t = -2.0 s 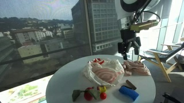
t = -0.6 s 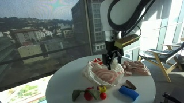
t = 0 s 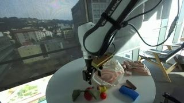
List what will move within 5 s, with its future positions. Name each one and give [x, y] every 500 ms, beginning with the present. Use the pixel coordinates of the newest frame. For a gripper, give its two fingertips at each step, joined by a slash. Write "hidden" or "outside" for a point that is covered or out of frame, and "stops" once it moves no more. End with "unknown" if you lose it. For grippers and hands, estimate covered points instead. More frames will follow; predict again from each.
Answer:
red plush fruit with green leaves: [87, 94] [87, 94] [88, 94] [89, 94] [89, 79] [104, 67] [106, 66] [103, 69] [99, 70] [99, 73] [100, 75]
gripper: [99, 76]/[91, 84] [93, 85]/[84, 92] [92, 91]/[86, 99] [92, 92]/[90, 95] [90, 79]/[89, 80] [108, 62]/[107, 63] [115, 69]/[114, 70] [107, 70]/[106, 71] [100, 69]/[99, 69] [101, 72]/[98, 73] [103, 69]/[95, 72]

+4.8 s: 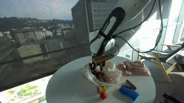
gripper: [101, 71]/[95, 73] [109, 67]/[101, 71] [113, 68]/[106, 74] [113, 69]/[111, 71] [113, 64]/[113, 64] [116, 55]/[116, 55] [119, 54]/[115, 59] [126, 49]/[118, 57] [131, 52]/[120, 56] [133, 50]/[122, 52] [134, 51]/[122, 53]

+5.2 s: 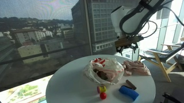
pink cloth: [136, 68] [136, 68] [136, 68] [136, 69] [136, 69] [135, 68] [131, 61] [123, 51] [112, 44] [102, 52] [106, 59]
gripper: [134, 53]/[123, 55] [137, 59]/[126, 59] [137, 64]/[129, 62] [135, 68]/[129, 65] [135, 68]/[130, 66] [133, 66]/[132, 66] [129, 56]/[128, 55] [124, 41]/[123, 40] [111, 33]/[110, 33] [101, 43]/[100, 42] [105, 52]/[103, 51]

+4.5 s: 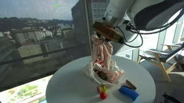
pink cloth: [102, 51] [106, 59] [110, 66] [108, 69] [106, 71] [107, 73] stops
gripper: [102, 42]/[100, 41] [104, 51]/[102, 51] [110, 56]/[108, 56] [104, 57]/[102, 56] [102, 62]/[101, 62] [104, 69]/[102, 69] [110, 70]/[103, 69] [116, 76]/[105, 74] [119, 69]/[107, 69] [118, 73]/[106, 74] [114, 78]/[101, 80]

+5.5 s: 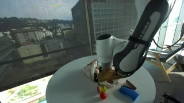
yellow play dough tub: [101, 90] [102, 90] [102, 90] [106, 82] [113, 72] [117, 70] [113, 73] [111, 76] stops
gripper: [111, 82]/[99, 85] [107, 86]/[96, 88] [106, 89]/[98, 90] [108, 86]/[101, 87] [118, 73]/[110, 74] [122, 71]/[115, 71] [117, 73]/[110, 74] [114, 77]/[108, 78] [115, 75]/[108, 76] [118, 71]/[108, 72] [122, 68]/[111, 70]

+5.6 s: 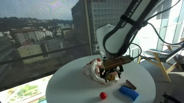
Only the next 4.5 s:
small red ball: [103, 96] [103, 96] [103, 96] [103, 96] hidden hidden hidden hidden hidden [106, 65]
gripper: [119, 77]/[107, 81] [114, 87]/[101, 91] [111, 90]/[99, 94] [113, 91]/[102, 95] [112, 92]/[101, 97] [110, 90]/[100, 95] [107, 90]/[102, 93] [108, 78]/[103, 80] [108, 64]/[103, 64] [109, 64]/[104, 64]

